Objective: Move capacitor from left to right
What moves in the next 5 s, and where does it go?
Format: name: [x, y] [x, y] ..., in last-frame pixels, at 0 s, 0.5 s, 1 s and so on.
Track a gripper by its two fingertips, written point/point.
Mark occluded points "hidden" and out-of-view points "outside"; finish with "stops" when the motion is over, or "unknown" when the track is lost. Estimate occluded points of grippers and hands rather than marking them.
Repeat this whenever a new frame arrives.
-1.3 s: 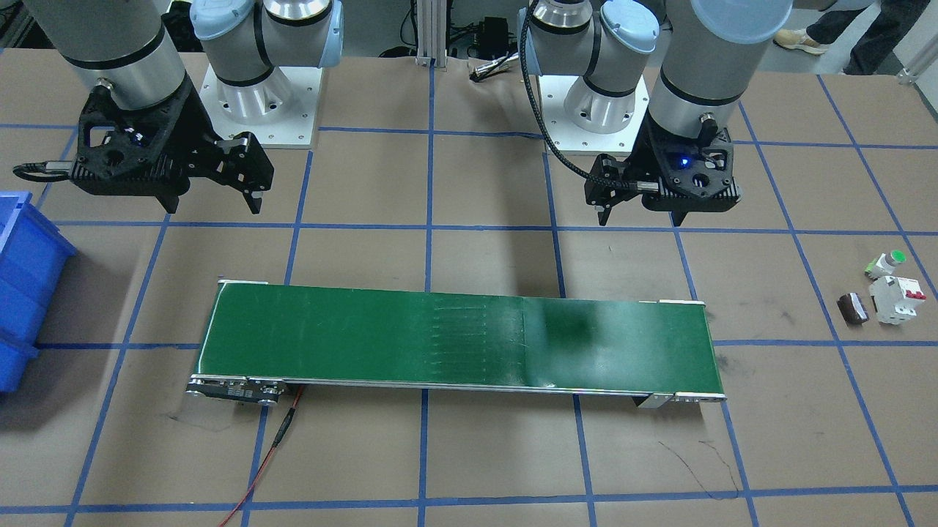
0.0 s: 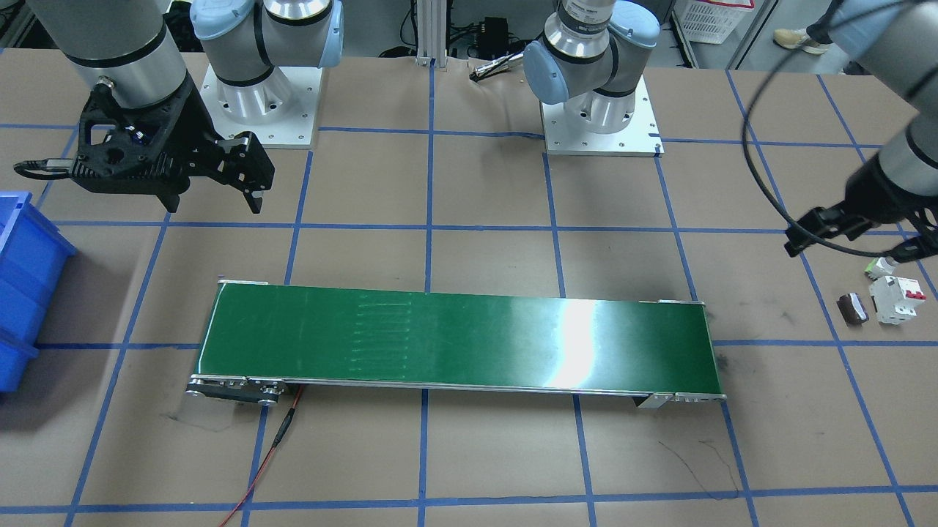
small black capacitor: [852, 307] [852, 307] [852, 307] [852, 307] [852, 307] [852, 307] [854, 306] [858, 305] [825, 313] [772, 327] [720, 341]
robot's left gripper: [842, 236]/[788, 251] [868, 246]/[817, 265] [896, 269]/[849, 290] [884, 281]/[844, 299] [874, 285]/[846, 297] [864, 291]/[836, 304] [866, 295]/[839, 307] [857, 300]/[843, 306] [850, 289]/[834, 294] [793, 318]/[772, 318] [727, 332]/[706, 329]

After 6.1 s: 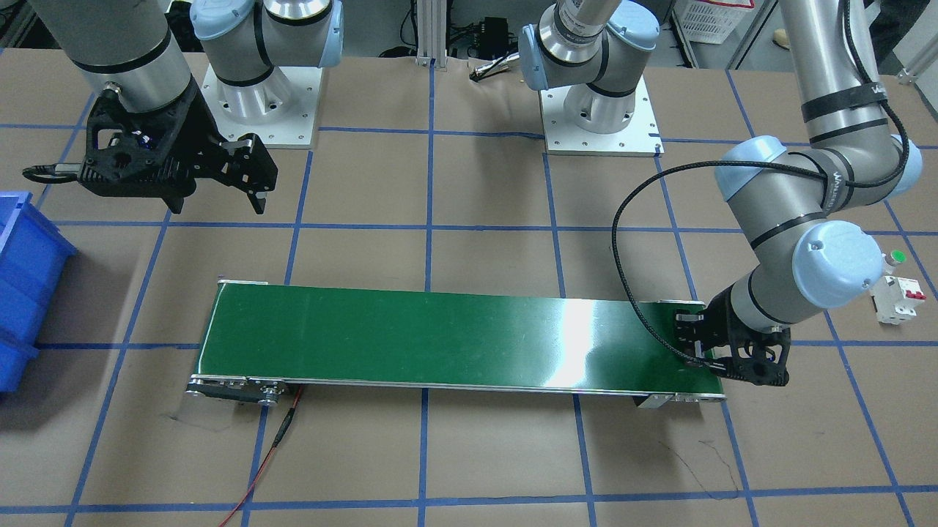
small black capacitor: [689, 338] [660, 343] [631, 345] [601, 344] [579, 344] [553, 343] [519, 341] [485, 339] [452, 338] [420, 337] [390, 336]
robot's left gripper: [701, 343]/[681, 340] [697, 335]/[651, 332] [712, 290]/[644, 290] [686, 256]/[613, 253] [634, 240]/[564, 233] [646, 225]/[576, 222] [652, 223]/[582, 222] [652, 224]/[583, 223] [650, 228]/[581, 227] stops
robot's right gripper: [260, 209]/[184, 209] [264, 214]/[189, 214] [284, 276]/[217, 277] [297, 336]/[235, 337] [298, 340]/[237, 339] [324, 333]/[271, 341] stops

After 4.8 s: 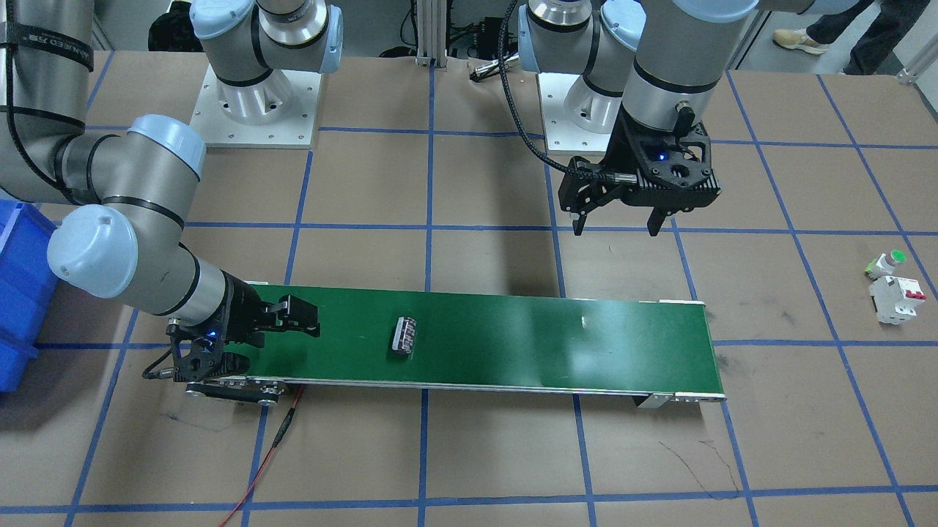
small black capacitor: [403, 337] [373, 335] [348, 334] [323, 333] [289, 333] [237, 338] [176, 346] hidden hidden hidden hidden
robot's right gripper: [318, 331]/[267, 341] [319, 331]/[268, 340] [319, 332]/[268, 339] [319, 334]/[269, 338] [302, 336]/[253, 338] [266, 339]/[245, 340] [169, 369]/[143, 370] outside outside outside outside

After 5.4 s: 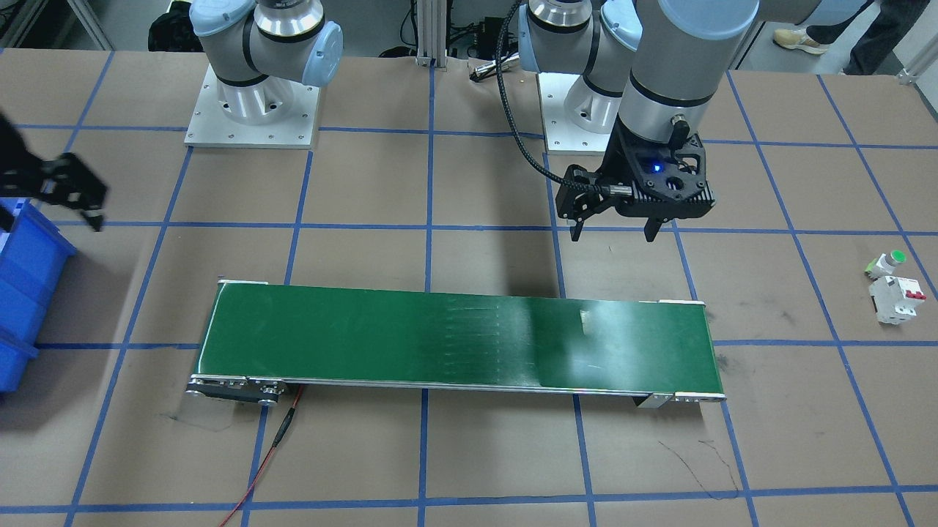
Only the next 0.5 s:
robot's right gripper: [98, 227]/[16, 228] [246, 212]/[168, 212]

